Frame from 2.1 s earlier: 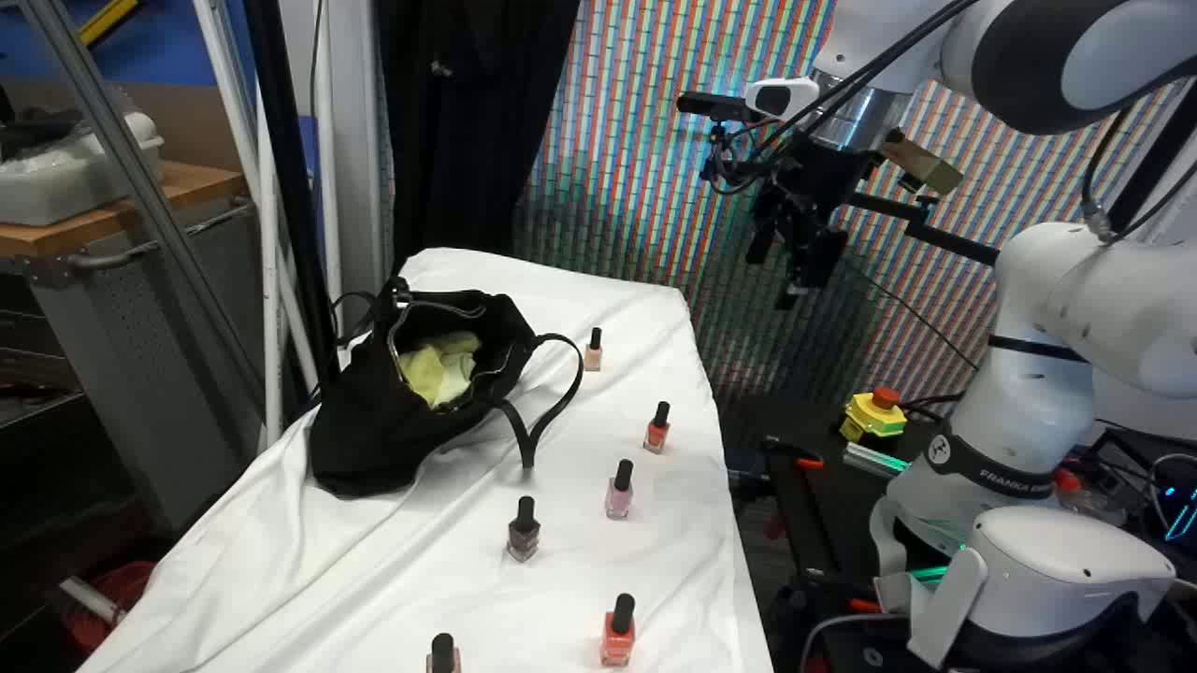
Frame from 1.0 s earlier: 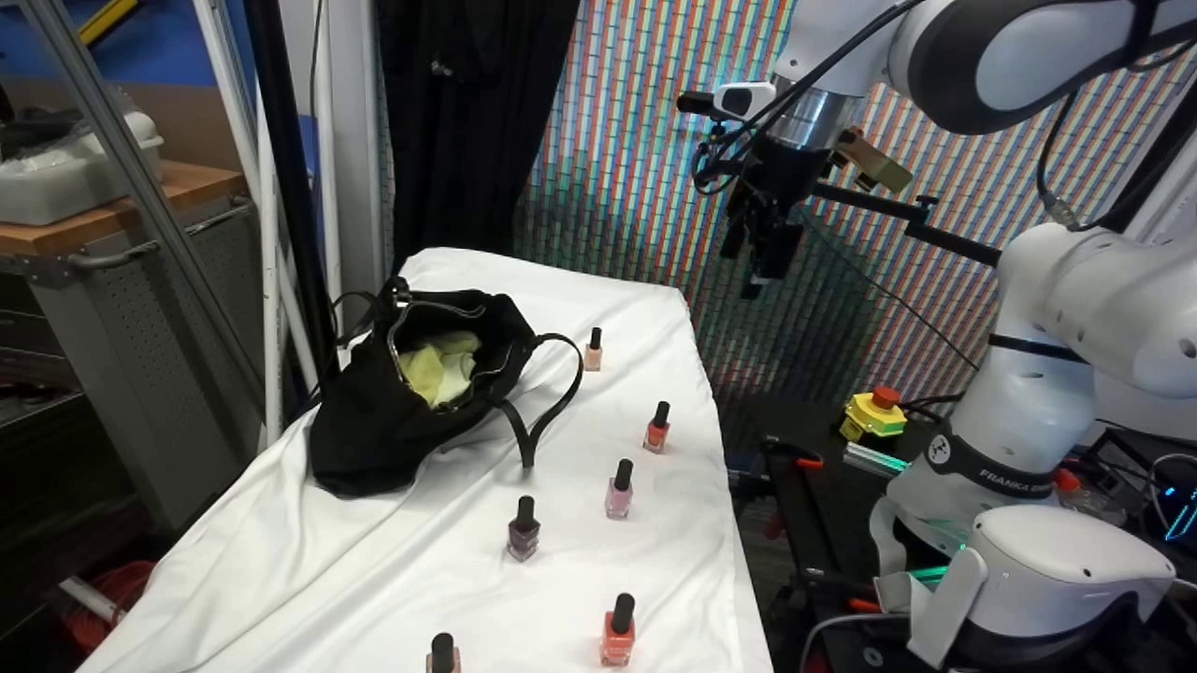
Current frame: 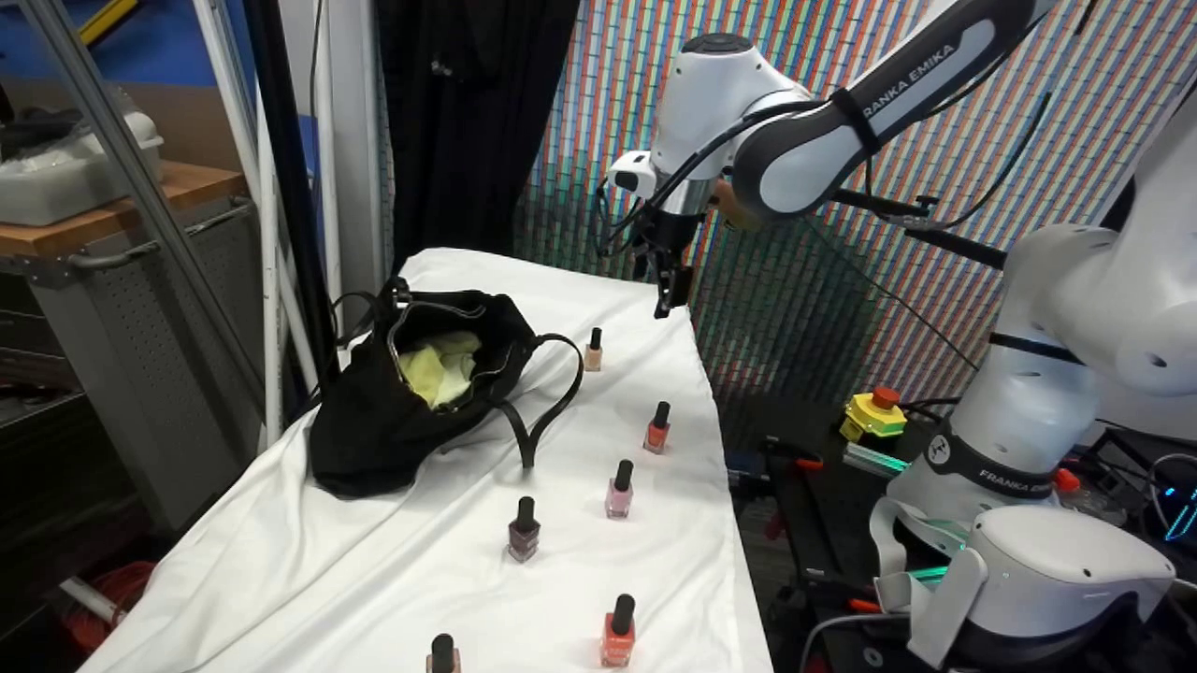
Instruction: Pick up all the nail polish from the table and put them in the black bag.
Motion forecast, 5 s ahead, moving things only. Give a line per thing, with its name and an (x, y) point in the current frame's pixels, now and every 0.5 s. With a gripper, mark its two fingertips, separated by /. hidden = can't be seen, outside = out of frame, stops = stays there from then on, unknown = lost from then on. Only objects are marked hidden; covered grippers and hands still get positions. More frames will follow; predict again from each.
gripper: (637, 276)/(659, 314) (615, 290)/(638, 325) (602, 305)/(624, 337) (596, 313)/(616, 343) (587, 322)/(605, 351) (582, 326)/(599, 356) (584, 326)/(598, 356) (582, 334)/(592, 365) (584, 338)/(592, 369) stops

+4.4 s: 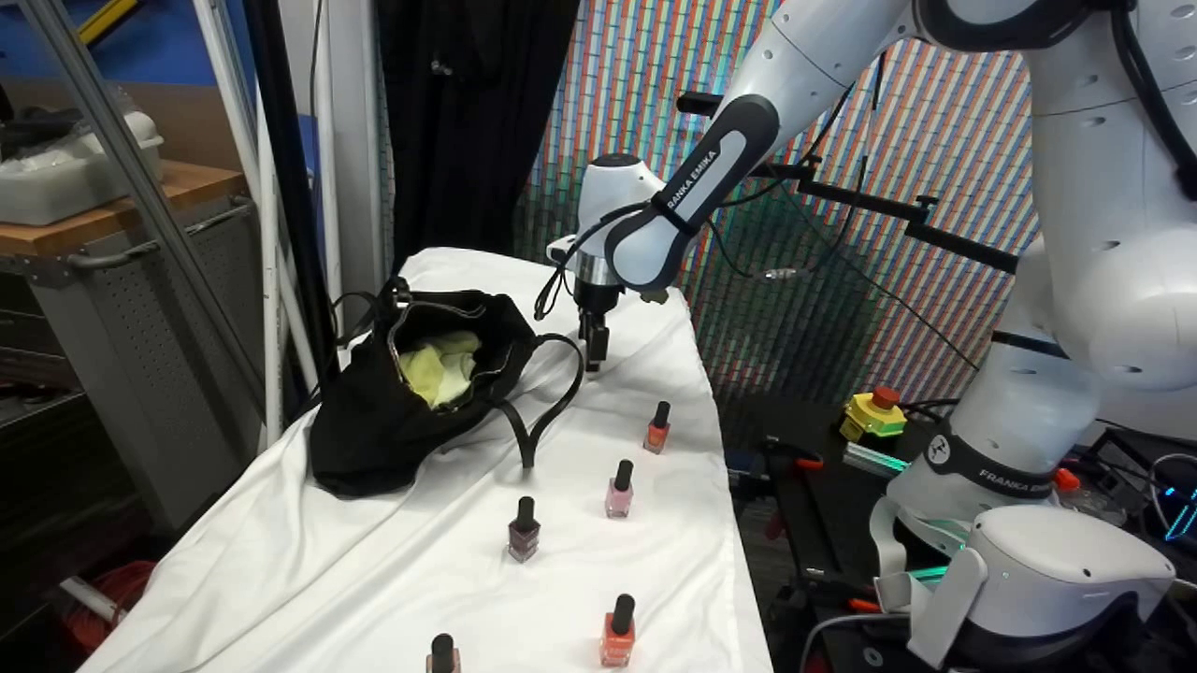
peach nail polish bottle: (593, 350) (592, 350) (592, 350) (581, 343) (553, 325) (524, 306) (501, 308) (485, 339) (470, 371) (464, 383) (464, 383)
gripper: (584, 339)/(592, 369) (584, 341)/(590, 367) (585, 351)/(588, 364) (584, 350)/(588, 363) (563, 321)/(568, 336) (527, 286)/(531, 305) (484, 298)/(485, 318) (463, 315)/(463, 336) (456, 321)/(455, 349) (467, 313)/(463, 361) (531, 308)/(534, 355)

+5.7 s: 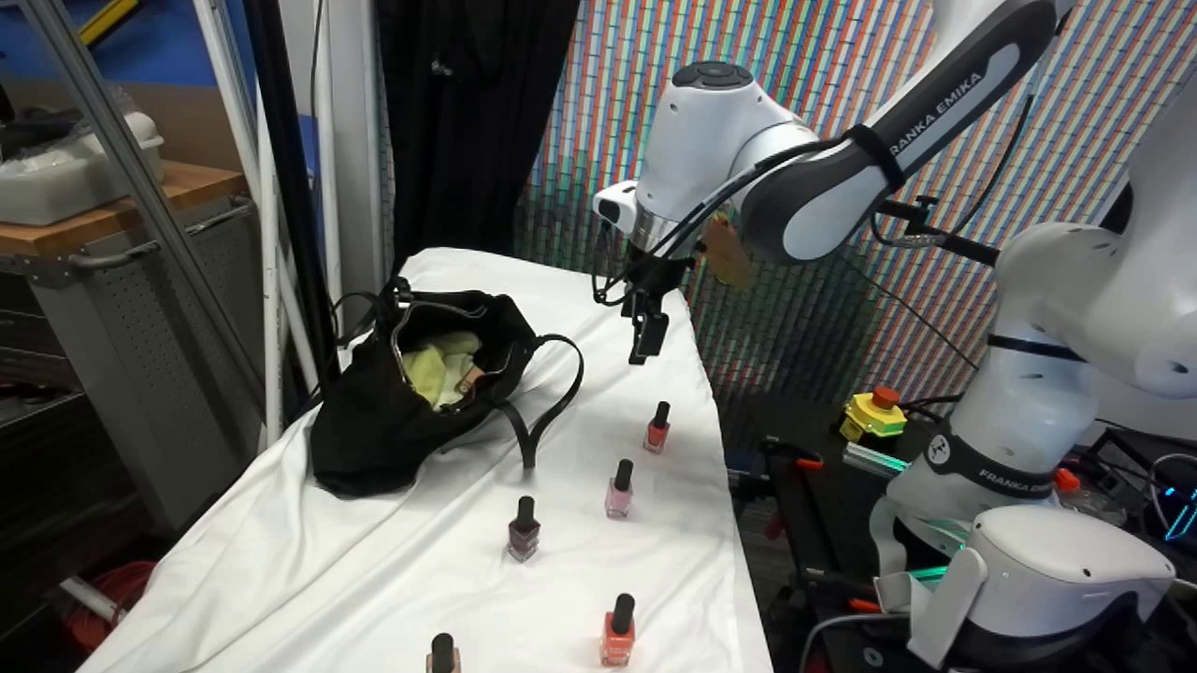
gripper: (625, 315)/(634, 360) (662, 351)/(666, 394) (668, 375)/(666, 415) (668, 392)/(660, 430) (668, 407)/(658, 445) (665, 415)/(654, 453) (659, 417)/(647, 455) (653, 415)/(639, 451) (656, 417)/(645, 454) (656, 419)/(646, 455) (652, 433)/(648, 450)

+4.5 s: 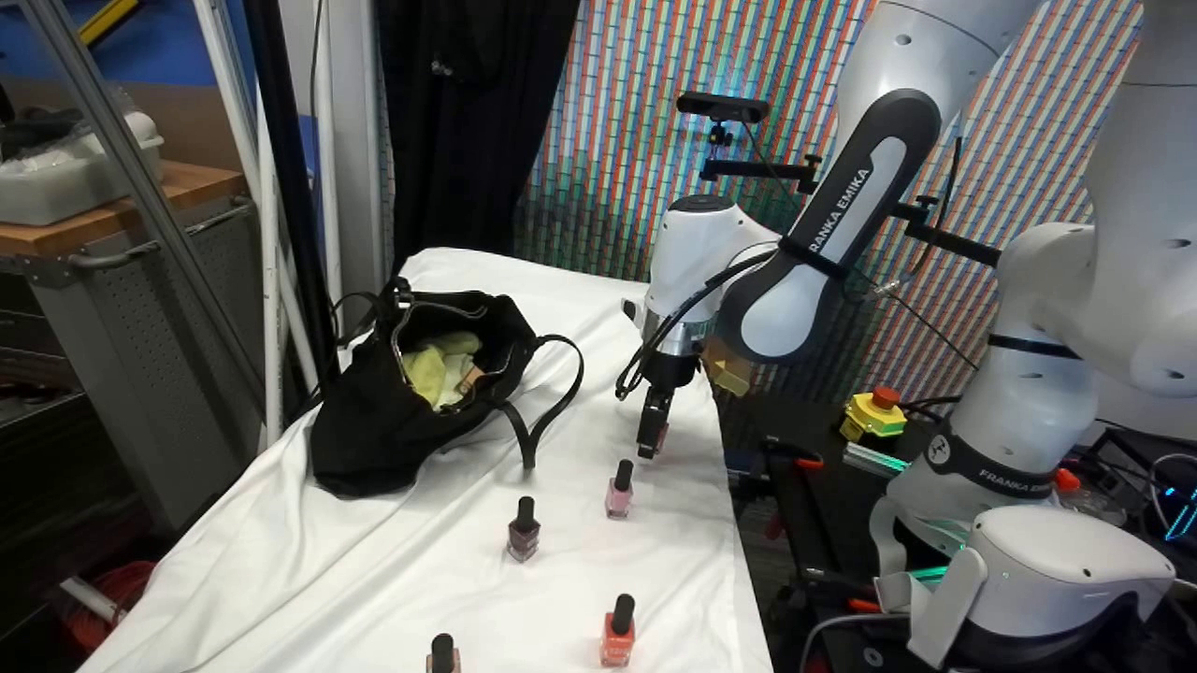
red nail polish bottle: (656, 428) (655, 417) (654, 407) (638, 389) (567, 344) (530, 355) (494, 367) (460, 378) stops
gripper: (656, 419)/(646, 455) (653, 432)/(647, 451) (658, 436)/(656, 453) (638, 390)/(637, 408) (556, 340)/(555, 361) (488, 321)/(486, 343) (458, 318)/(454, 340) (454, 307)/(448, 351) (483, 303)/(478, 353) (560, 302)/(560, 352) (624, 357)/(633, 409)

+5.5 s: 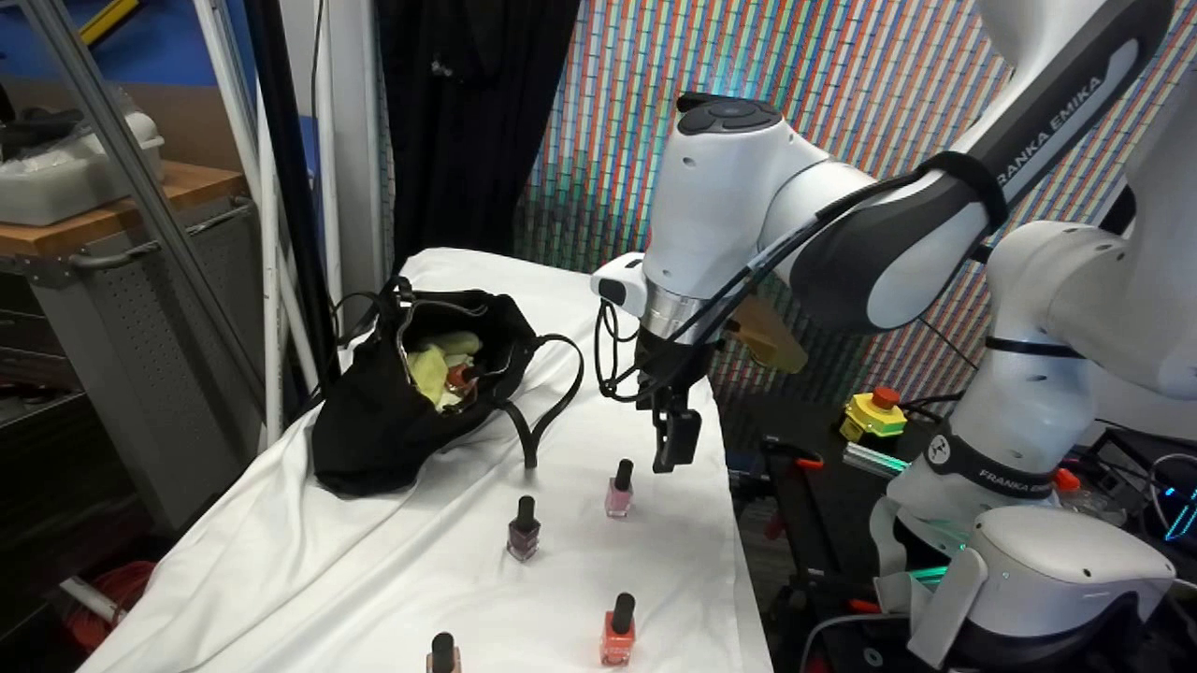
gripper: (642, 408)/(660, 466) (643, 443)/(666, 505) (628, 453)/(650, 515) (615, 443)/(633, 501) (606, 445)/(625, 501) (603, 454)/(621, 508) (603, 465)/(622, 519) (601, 465)/(620, 518) (604, 479)/(616, 512) (607, 485)/(615, 508) (609, 478)/(618, 501)

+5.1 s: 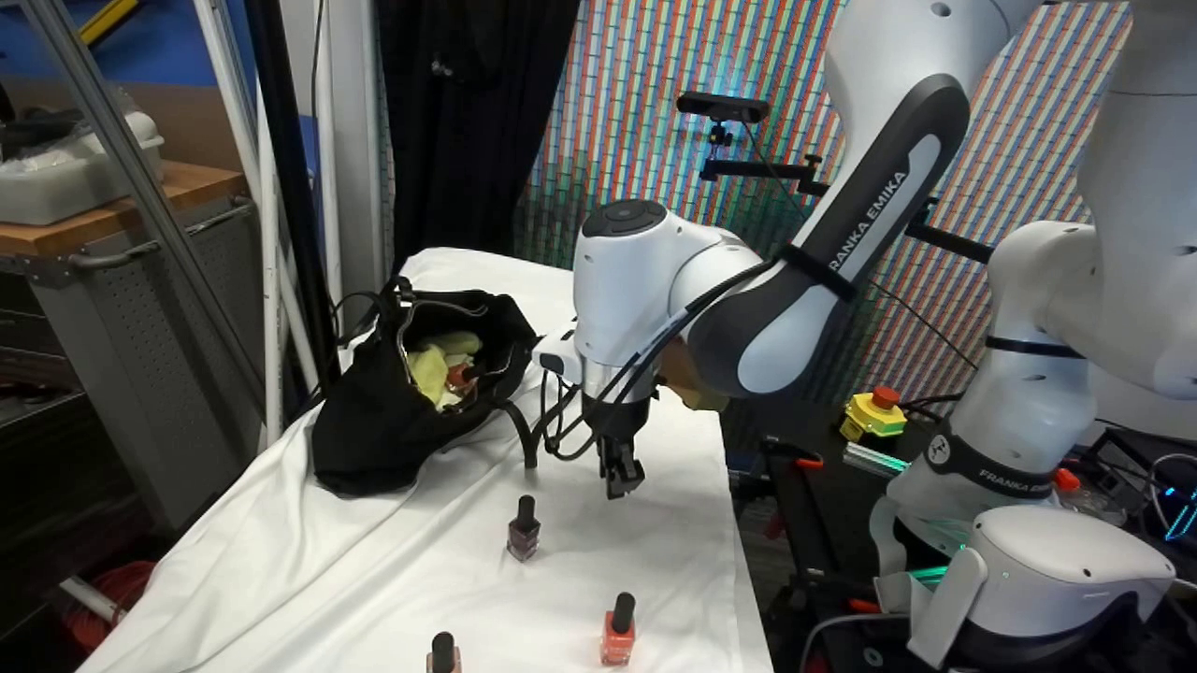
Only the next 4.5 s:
pink nail polish bottle: (613, 471) (553, 419) (493, 367) (447, 348) (436, 370) (451, 396) stops
gripper: (606, 473)/(615, 496) (557, 399)/(561, 421) (490, 337)/(488, 359) (443, 338)/(437, 359) (431, 333)/(420, 366) (441, 320)/(426, 370) (475, 334)/(462, 388) (521, 356)/(513, 415) (547, 401)/(543, 463) (548, 423)/(543, 485)

